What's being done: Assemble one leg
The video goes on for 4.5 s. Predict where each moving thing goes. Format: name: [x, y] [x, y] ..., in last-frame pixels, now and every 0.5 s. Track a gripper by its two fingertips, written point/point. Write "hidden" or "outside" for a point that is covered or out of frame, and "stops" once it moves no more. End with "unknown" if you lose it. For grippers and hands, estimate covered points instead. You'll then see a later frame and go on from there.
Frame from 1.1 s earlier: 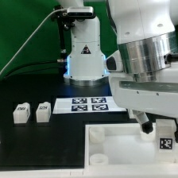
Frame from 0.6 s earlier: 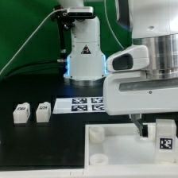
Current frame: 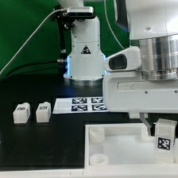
white table leg with markers: [165, 141] [165, 140] [165, 140] [165, 140] [165, 140] [164, 140] [163, 140] [167, 141] [165, 141] [159, 141]
white square tabletop: [132, 146] [133, 145] [132, 145] [132, 145] [132, 145] [132, 146] [132, 146] [133, 143] [131, 142] [128, 145]
gripper: [156, 135]/outside [166, 132]/[176, 138] [168, 131]/[173, 139] [156, 130]/outside [149, 133]/outside [147, 136]/outside [154, 135]/[171, 137] [164, 130]/[168, 137] [167, 129]/[164, 137] [164, 124]/[161, 140]

